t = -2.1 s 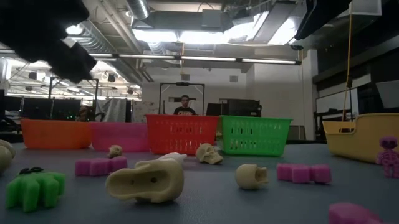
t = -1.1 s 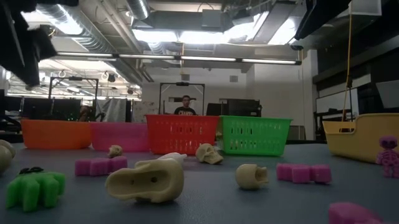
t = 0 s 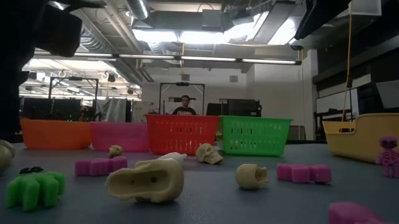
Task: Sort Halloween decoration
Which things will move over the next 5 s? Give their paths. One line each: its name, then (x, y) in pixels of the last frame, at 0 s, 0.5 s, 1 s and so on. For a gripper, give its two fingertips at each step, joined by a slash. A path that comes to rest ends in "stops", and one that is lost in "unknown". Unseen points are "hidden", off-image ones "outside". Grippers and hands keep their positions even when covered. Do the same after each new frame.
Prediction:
beige toy skull: (3, 150) (3, 150) (4, 150) (12, 149) (29, 139) (91, 119) (118, 106) (128, 107) hidden hidden hidden
robot's left gripper: (4, 138)/(5, 133) outside outside outside (5, 156)/(6, 156) (101, 121)/(102, 119) (121, 106)/(121, 107) (129, 108)/(129, 109) (130, 107)/(130, 110) (134, 103)/(133, 108) (138, 78)/(137, 80)
robot's right gripper: (301, 28)/(297, 30) (301, 28)/(297, 30) (301, 28)/(297, 30) (301, 28)/(297, 30) (301, 28)/(297, 30) (301, 28)/(297, 30) (301, 28)/(297, 30) (301, 28)/(297, 30) (298, 28)/(295, 29) (289, 52)/(287, 52) (270, 94)/(269, 94)

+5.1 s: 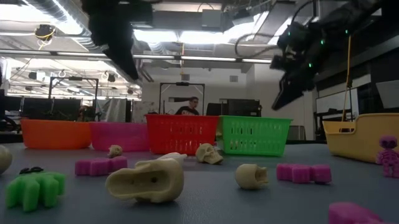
green toy spider: hidden hidden hidden hidden hidden hidden hidden (229, 98) (205, 63) (195, 43) (190, 29)
robot's left gripper: (137, 77)/(136, 79) (144, 88)/(146, 87) (144, 90)/(146, 89) (144, 90)/(146, 89) (144, 90)/(146, 89) (144, 90)/(146, 89) (145, 88)/(148, 87) (163, 65)/(164, 63) (174, 41)/(173, 40) (176, 26)/(173, 26) (178, 13)/(175, 12)
robot's right gripper: (274, 103)/(272, 102) (275, 126)/(274, 126) (270, 138)/(269, 138) (272, 142)/(270, 141) (271, 142)/(270, 141) (270, 141)/(270, 141) (261, 133)/(260, 132) (231, 94)/(231, 95) (207, 53)/(206, 56) (198, 31)/(198, 37) (192, 11)/(192, 18)

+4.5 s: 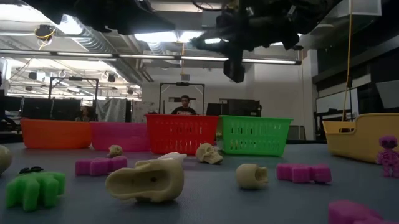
green toy spider: (195, 42) (190, 28) (188, 22) (186, 19) (183, 14) (177, 17) (172, 17) stops
robot's left gripper: (176, 25)/(173, 25) (178, 12)/(175, 11) (178, 9)/(173, 7) (177, 7)/(172, 4) (177, 7)/(172, 5) (178, 8)/(172, 6) (177, 19)/(169, 16) (174, 20)/(166, 17) (175, 18)/(167, 15) (172, 17)/(170, 16) (171, 17)/(170, 17)
robot's right gripper: (197, 29)/(197, 34) (192, 11)/(192, 17) (187, 8)/(188, 15) (186, 3)/(186, 9) outside/(185, 5) (177, 5)/(178, 12) (173, 2)/(173, 9) (173, 1)/(174, 8) (173, 2)/(174, 10) stops

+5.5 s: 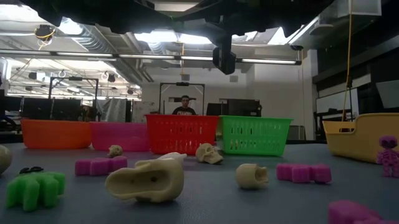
green toy spider: (172, 18) (172, 18) (149, 42) (110, 83) (80, 115) hidden hidden hidden hidden hidden hidden
robot's left gripper: (171, 19)/(170, 19) (171, 19)/(170, 19) (164, 45)/(163, 45) (107, 95)/(106, 95) (79, 109)/(79, 109) (83, 95)/(83, 94) (73, 102)/(72, 101) (77, 101)/(76, 97) (115, 65)/(115, 50) (105, 46)/(107, 16) (74, 30)/outside
robot's right gripper: (174, 8)/(174, 15) (174, 8)/(174, 16) (176, 15)/(180, 39) (185, 39)/(191, 60) stops

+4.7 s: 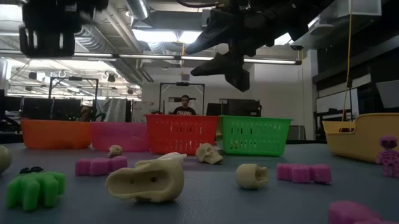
beige toy skull: (1, 160) (1, 160) (1, 160) (1, 160) (1, 160) (2, 159) (2, 158) (10, 153) (45, 127) (81, 101) (113, 82)
robot's left gripper: (94, 24)/outside (51, 50)/(59, 16) outside outside outside outside outside outside (44, 157)/(50, 156) (79, 126)/(82, 125) (107, 83)/(109, 83)
robot's right gripper: (186, 39)/(191, 60) (189, 43)/(193, 63) (189, 44)/(193, 64) (190, 46)/(194, 65) (191, 47)/(195, 66) (190, 48)/(194, 67) (190, 49)/(194, 67) (190, 49)/(194, 67) (190, 49)/(194, 67) (191, 49)/(194, 67) (201, 35)/(199, 57)

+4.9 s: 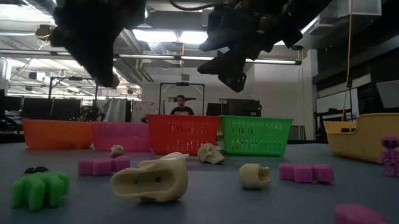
beige toy skull: (109, 80) (127, 88) hidden hidden hidden hidden hidden hidden hidden hidden hidden
robot's left gripper: (103, 87)/(105, 86) (126, 92)/(127, 92) (127, 96)/(129, 97) (138, 96)/(139, 97) (170, 109)/(171, 108) (182, 110)/(184, 108) stops
robot's right gripper: (200, 35)/(199, 57) (199, 38)/(198, 59) (199, 39)/(198, 60) (198, 35)/(198, 52) (203, 66)/(206, 73) (214, 98)/(218, 100) (217, 121)/(218, 121) (217, 134)/(218, 134) (217, 137)/(217, 135) (215, 141)/(215, 140) (218, 125)/(219, 125)

